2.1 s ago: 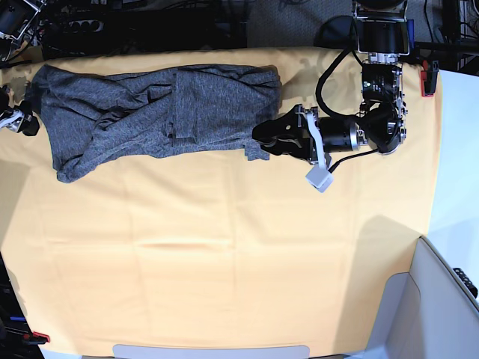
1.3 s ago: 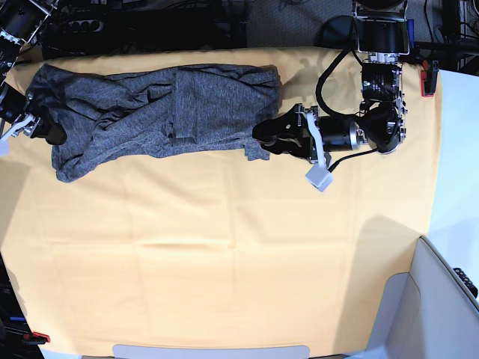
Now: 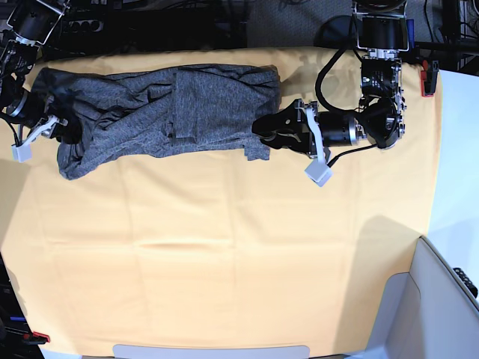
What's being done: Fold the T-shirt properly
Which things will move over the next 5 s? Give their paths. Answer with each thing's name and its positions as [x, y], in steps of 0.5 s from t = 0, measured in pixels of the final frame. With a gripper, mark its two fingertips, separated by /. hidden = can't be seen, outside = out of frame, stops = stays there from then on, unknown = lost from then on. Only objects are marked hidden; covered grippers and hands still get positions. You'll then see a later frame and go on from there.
dark grey T-shirt: [156, 114] [171, 112] [207, 114] [215, 114] [216, 113] [216, 112] stops
robot's left gripper: [263, 138]/[256, 128] [272, 140]/[265, 131] [328, 164]/[319, 157] [337, 166]/[328, 160] stops
robot's right gripper: [82, 137]/[76, 136] [101, 135]/[100, 135] [208, 125]/[206, 126] [241, 122]/[240, 124] [251, 117]/[249, 118] [254, 120]/[253, 122] [279, 106]/[259, 131] [204, 153]/[178, 170] [183, 112]/[180, 115] [211, 107]/[207, 111] [255, 99]/[252, 104]

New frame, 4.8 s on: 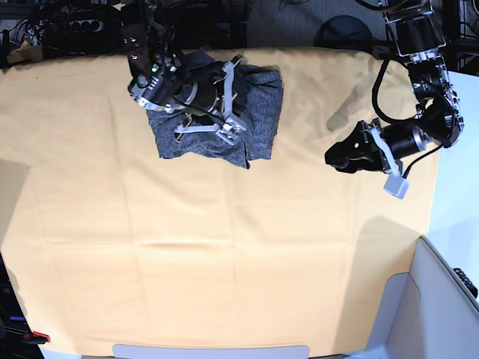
robot's left gripper: [337, 165]/[328, 158] [337, 165]/[328, 158] [336, 164]/[328, 157] [335, 155]/[326, 149] [335, 155]/[326, 148] [337, 152]/[328, 146] [337, 152]/[328, 145] [337, 152]/[328, 145] [338, 150]/[329, 144] [335, 126]/[323, 111] [316, 97]/[305, 83]
robot's right gripper: [234, 106]/[230, 110] [216, 139]/[212, 143] [187, 100]/[182, 104] [179, 94]/[175, 98] [247, 92]/[243, 96] [262, 137]/[258, 140] [224, 147]/[219, 148] [282, 120]/[277, 121] [255, 175]/[242, 179] [152, 175]/[132, 175] [149, 144]/[133, 144]

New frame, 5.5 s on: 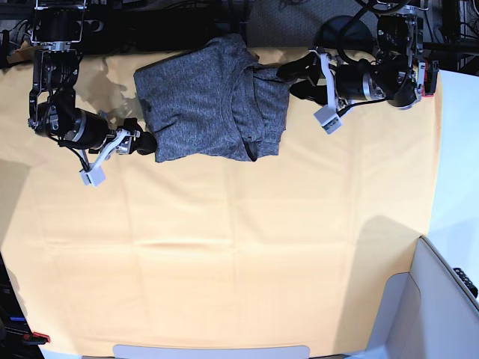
dark grey T-shirt: [216, 103] [217, 102] [218, 101] [218, 100] [217, 100] [216, 102] [214, 104] [212, 106] [211, 118] [212, 126] [213, 129]
robot's left gripper: [296, 88]/[285, 73] [291, 79]/[281, 67] [292, 79]/[282, 68] [287, 96]/[277, 88] [278, 94]/[271, 89] [276, 122]/[274, 119] [251, 150]/[249, 147] [225, 153]/[223, 150] [198, 176]/[197, 173] [196, 181]/[194, 177] [202, 195]/[198, 189]
robot's right gripper: [156, 144]/[138, 145] [183, 140]/[164, 143] [196, 133]/[179, 139] [201, 137]/[185, 139] [195, 135]/[190, 135] [198, 123]/[194, 124] [186, 125]/[182, 123] [176, 114]/[173, 111] [184, 121]/[181, 118] [191, 124]/[188, 122] [193, 126]/[187, 121]

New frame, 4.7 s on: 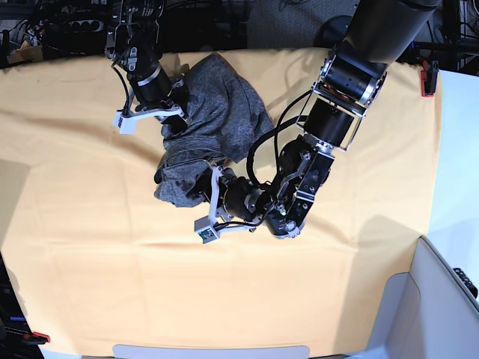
robot's left gripper: [197, 189]/[195, 186] [204, 199]/[195, 186] [220, 218]/[209, 205] [260, 225]/[249, 211] [314, 170]/[300, 156] [302, 146]/[287, 135] [302, 146]/[287, 135] [307, 145]/[292, 135] stops
robot's right gripper: [191, 124]/[188, 122] [194, 128]/[187, 122] [182, 123]/[169, 113] [180, 132]/[166, 123] [147, 211]/[129, 204] [169, 172]/[148, 166] [172, 115]/[151, 114] [188, 119]/[169, 114] [160, 111]/[147, 99] [170, 120]/[159, 107] [167, 117]/[166, 116]

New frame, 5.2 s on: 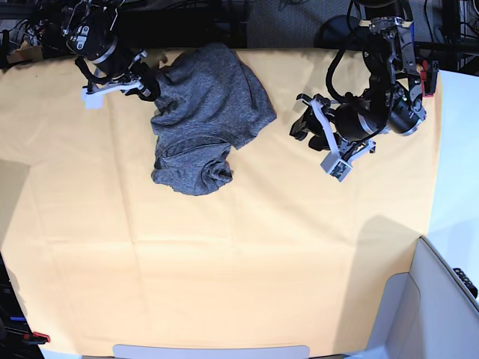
dark grey T-shirt: [207, 117] [205, 116] [203, 115] [203, 115] [204, 116] [204, 116] [204, 116] [204, 117] [203, 116] [200, 111] [200, 111]
robot's right gripper: [162, 99]/[160, 97] [145, 94]/[144, 92] [142, 73]/[141, 71] [149, 86]/[143, 78] [162, 92]/[155, 83] [161, 84]/[155, 76] [155, 86]/[143, 71] [161, 107]/[154, 90] [167, 104]/[165, 100] [151, 89]/[148, 85] [153, 98]/[141, 85]

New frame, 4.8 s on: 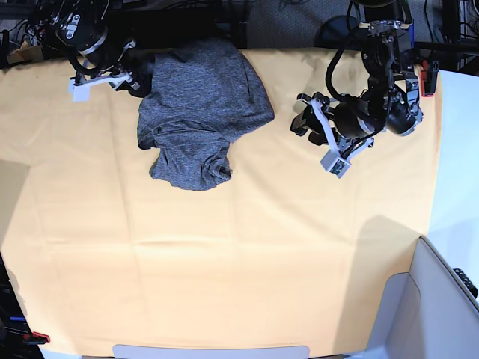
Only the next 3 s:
robot's left gripper: [306, 137]/[292, 127] [316, 138]/[301, 128] [383, 123]/[366, 115] [401, 66]/[385, 59] outside outside [280, 13]/[266, 11]
robot's right gripper: [152, 92]/[148, 88] [119, 123]/[105, 108] [84, 106]/[68, 92] [76, 47]/[54, 40] outside outside/[170, 3] [199, 4]/outside

